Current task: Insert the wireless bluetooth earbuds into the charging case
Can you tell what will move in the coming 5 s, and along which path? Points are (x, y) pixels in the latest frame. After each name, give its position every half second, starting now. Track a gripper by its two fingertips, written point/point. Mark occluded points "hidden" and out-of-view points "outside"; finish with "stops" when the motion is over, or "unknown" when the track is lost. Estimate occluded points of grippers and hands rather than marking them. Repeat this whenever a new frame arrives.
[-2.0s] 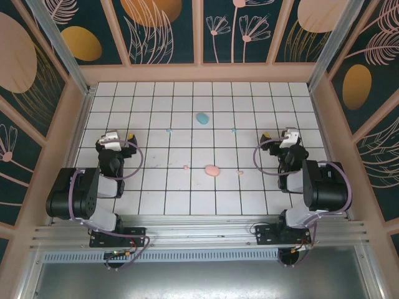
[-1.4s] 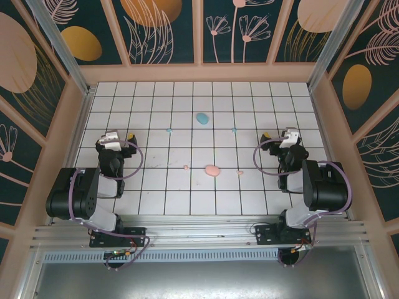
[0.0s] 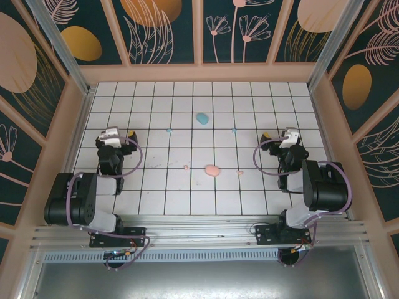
pink charging case: (212, 170) (212, 170) (212, 170) (212, 170) (212, 170) hidden (213, 166) (211, 163) stops
robot's left gripper: (107, 134)/(130, 131) (111, 110)/(133, 111) (137, 123)/(155, 128) (141, 129)/(159, 134) (143, 133)/(161, 139) (142, 136)/(160, 142) (142, 141)/(160, 148) (147, 143)/(163, 155) (152, 146)/(166, 160) stops
robot's right gripper: (267, 133)/(287, 134) (241, 117)/(257, 113) (205, 158)/(215, 147) (207, 167)/(218, 155) (212, 171)/(222, 157) (209, 177)/(218, 163) (212, 171)/(216, 165) (211, 173)/(215, 167) (205, 164)/(207, 157) (208, 174)/(210, 168) (208, 170)/(214, 160)

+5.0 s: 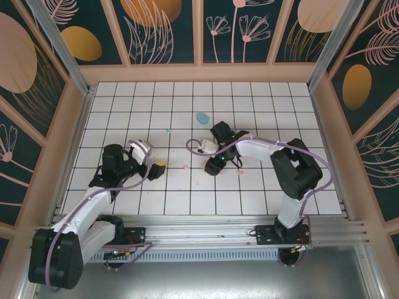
pink charging case: (209, 164) (208, 164) (208, 163) (206, 163) (202, 153) (200, 144) (203, 149) stops
robot's left gripper: (152, 149)/(166, 163) (153, 146)/(166, 159) (154, 145)/(167, 158) (159, 146)/(169, 159) (173, 134)/(181, 148) (188, 134)/(193, 150) (194, 138)/(198, 154) (197, 142)/(200, 157) stops
robot's right gripper: (208, 170)/(214, 160) (210, 173)/(217, 161) (211, 169)/(214, 163) (209, 170)/(211, 164) (205, 159)/(208, 153) (204, 151)/(206, 145) (206, 156)/(209, 150) stops

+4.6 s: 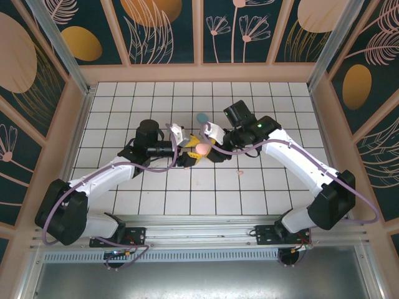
pink charging case: (203, 149) (203, 149) (203, 149) (204, 147) (204, 143) (205, 137) (205, 137) (204, 137) stops
robot's left gripper: (200, 143)/(202, 156) (200, 143)/(202, 157) (200, 145)/(202, 156) (201, 147)/(202, 154) (201, 142)/(202, 149) (202, 138)/(203, 144) stops
robot's right gripper: (207, 157)/(209, 150) (207, 157)/(208, 150) (207, 157)/(209, 150) (206, 157)/(209, 147) (214, 141)/(223, 127) (211, 143)/(220, 128) (207, 144)/(213, 128) (205, 146)/(208, 134) (208, 141)/(210, 133) (211, 132)/(217, 123) (216, 128)/(228, 123)

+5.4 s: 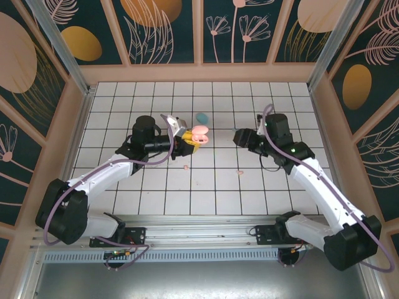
pink charging case: (199, 135) (199, 134) (198, 137) (197, 138) (196, 140) (195, 141) (195, 141) (195, 142) (195, 141) (194, 143) (193, 145)
robot's left gripper: (197, 138)/(199, 144) (196, 137)/(199, 143) (195, 140)/(197, 146) (194, 141)/(196, 147) (192, 142)/(195, 148) (192, 143)/(195, 149) (191, 145)/(193, 151) (192, 144)/(194, 150) (192, 144)/(194, 150) (191, 145)/(194, 151) (189, 147)/(192, 153)
robot's right gripper: (236, 137)/(247, 141) (245, 167)/(249, 172) (243, 169)/(246, 173) (240, 169)/(243, 174) (239, 168)/(242, 171) (239, 165)/(242, 169) (239, 167)/(244, 172) (241, 172)/(245, 177) (239, 170)/(243, 175) (238, 170)/(240, 172) (237, 159)/(239, 160)

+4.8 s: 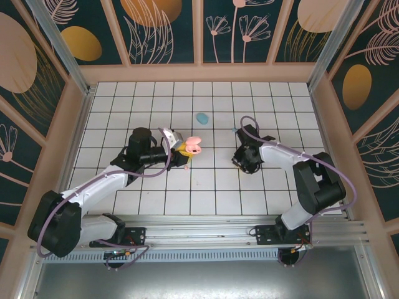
pink earbud: (239, 169) hidden hidden hidden hidden hidden hidden (200, 148) (200, 148) (200, 148) (197, 147)
robot's right gripper: (237, 165)/(239, 167) (234, 152)/(236, 153) (222, 143)/(224, 144) (212, 135)/(214, 136) (208, 135)/(210, 135) (203, 141)/(205, 141) (204, 144)/(205, 143) (202, 145)/(204, 144) (202, 146)/(203, 145) stops

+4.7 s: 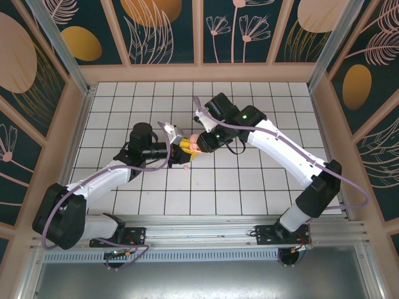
pink charging case: (198, 143) (192, 141) (187, 140) (181, 138) (174, 144) (168, 148) stops
pink earbud: (200, 148) (195, 146) (190, 144) (185, 142) (178, 147) (172, 152) stops
robot's left gripper: (195, 147)/(197, 152) (195, 145)/(197, 151) (193, 140)/(195, 145) (179, 142)/(183, 148) (169, 148)/(173, 154) (165, 153)/(170, 158) stops
robot's right gripper: (201, 147)/(204, 145) (199, 146)/(204, 143) (198, 128)/(204, 126) (217, 129)/(222, 130) (184, 159)/(188, 159) (180, 166)/(180, 166) (185, 171)/(185, 171) (186, 166)/(186, 166) (182, 162)/(186, 161) stops

